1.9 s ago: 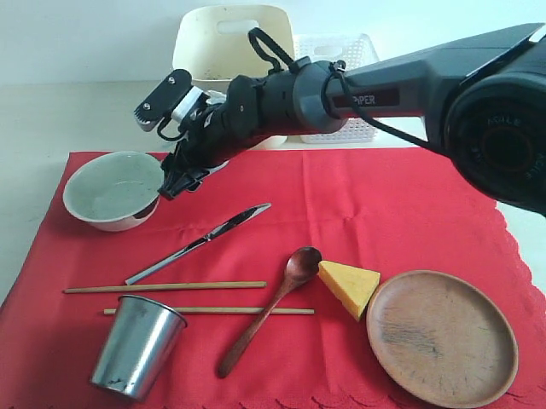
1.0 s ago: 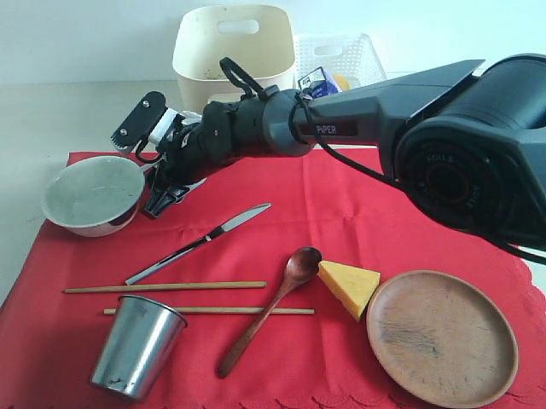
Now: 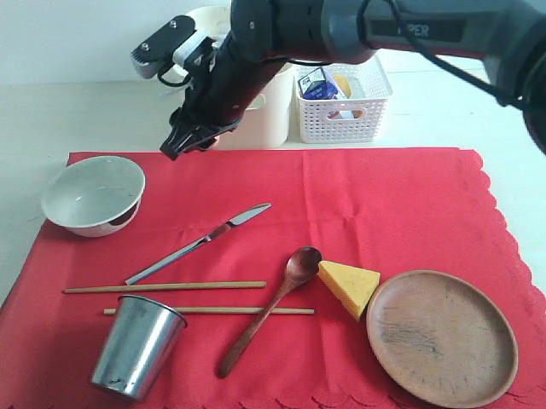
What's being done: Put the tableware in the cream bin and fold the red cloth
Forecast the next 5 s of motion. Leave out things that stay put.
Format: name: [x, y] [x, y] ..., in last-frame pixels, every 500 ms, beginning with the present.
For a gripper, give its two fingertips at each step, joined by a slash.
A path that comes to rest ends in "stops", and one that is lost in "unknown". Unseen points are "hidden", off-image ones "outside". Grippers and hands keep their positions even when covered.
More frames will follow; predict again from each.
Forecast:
brown egg: [206, 140] [270, 106] [335, 60] hidden hidden hidden [365, 100] [366, 100] stops
robot's right gripper: [180, 149]/[203, 126] [245, 110]/[271, 90] [312, 57]/[341, 43] [331, 59]/[360, 46] [338, 76]/[365, 64] [338, 75]/[365, 63] [333, 77]/[369, 61] [334, 84]/[372, 68] [348, 57]/[374, 46] [367, 65]/[368, 65] [389, 107]/[389, 107]

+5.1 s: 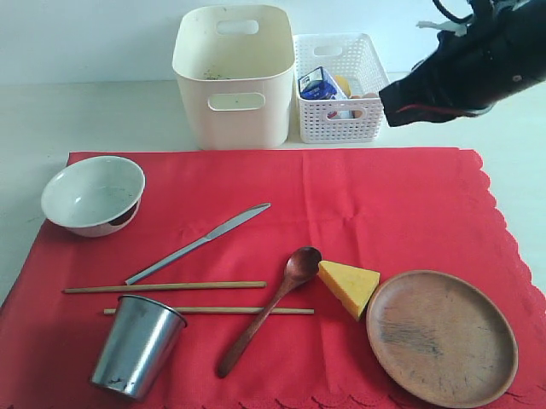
yellow cheese wedge: [352, 287] [352, 287] [352, 287] [352, 287] [354, 285] [351, 262] [331, 198] [306, 124] [301, 67] [347, 48] [360, 48]
robot's right gripper: [386, 118]/[387, 118] [333, 208]/[333, 208] [315, 271]/[337, 249] [314, 288]/[349, 249] [324, 282]/[342, 262] [320, 258]/[339, 238] [309, 206]/[330, 187] [272, 102]/[297, 83] [267, 39]/[291, 21] [321, 24]/[344, 10] [338, 29]/[360, 17]

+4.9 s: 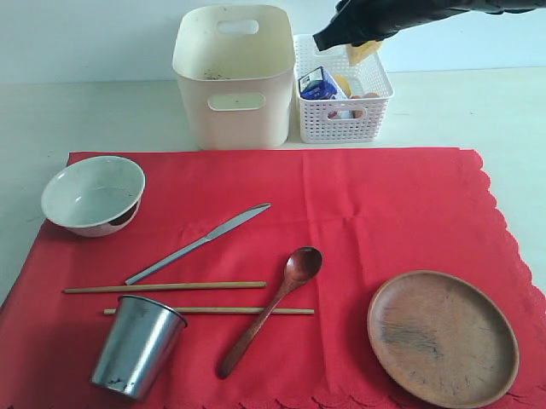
yellow cheese wedge: [361, 47] [357, 54] [354, 62] [353, 72] [355, 81] [357, 81] [357, 79] [357, 79] [357, 79] [357, 79] hidden
robot's right gripper: [334, 28]/[356, 16] [334, 36]/[355, 25] [332, 48]/[351, 38] [332, 48]/[351, 38] [326, 50]/[358, 34] [321, 58]/[360, 42] [335, 43]/[357, 33] [343, 33]/[343, 33] [241, 93]/[242, 93] [169, 225]/[169, 225] [140, 283]/[154, 253]

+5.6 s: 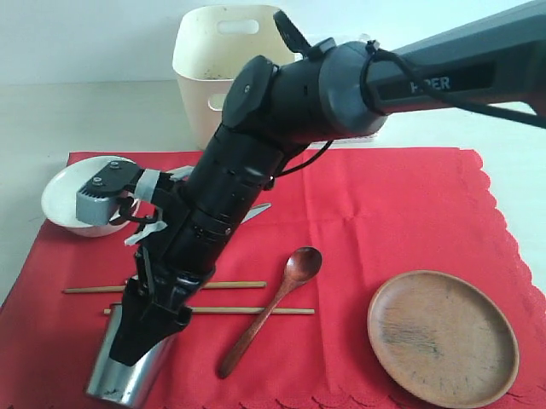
stainless steel cup: [132, 354] [127, 354] [120, 331] [119, 256] [200, 66] [243, 17] [259, 40] [255, 50] [229, 65] hidden hidden
robot's right gripper: [118, 359]/[138, 312] [129, 377]/[142, 339] [130, 363]/[131, 360] [109, 289]/[110, 286] [195, 89]/[198, 87] [236, 34]/[239, 32] [253, 47]/[256, 45] [251, 60]/[263, 53] [230, 75]/[271, 50] [182, 93]/[221, 66] [98, 159]/[140, 126]

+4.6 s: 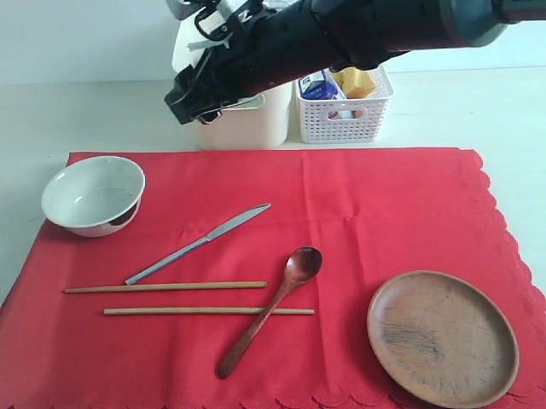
white ceramic bowl: [93, 196] [93, 196] [95, 199] [96, 201] [92, 194] [87, 186] [112, 122] [179, 74] [209, 53] [228, 36] [237, 30]
robot's right gripper: [171, 104]/[210, 76] [88, 161]/[130, 130] [110, 194]/[147, 168] [132, 189]/[146, 180] [132, 183]/[137, 179] [122, 156]/[125, 154] [148, 86]/[152, 85] [218, 50]/[221, 49] outside [269, 19]/[272, 20] [271, 14]/[274, 14]

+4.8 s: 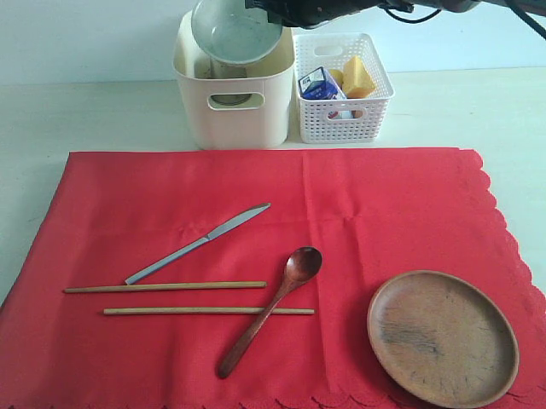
white ceramic bowl: [236, 28] [238, 43] [244, 90] stops
robot's right gripper: [271, 14]/[274, 15] [265, 12]/[280, 13] [252, 15]/[290, 17] outside [298, 6]/[298, 6] [340, 74]/[340, 74] [295, 179]/[295, 179] [224, 247]/[230, 239] [280, 321]/[272, 281] [270, 325]/[261, 288] [271, 321]/[265, 300]

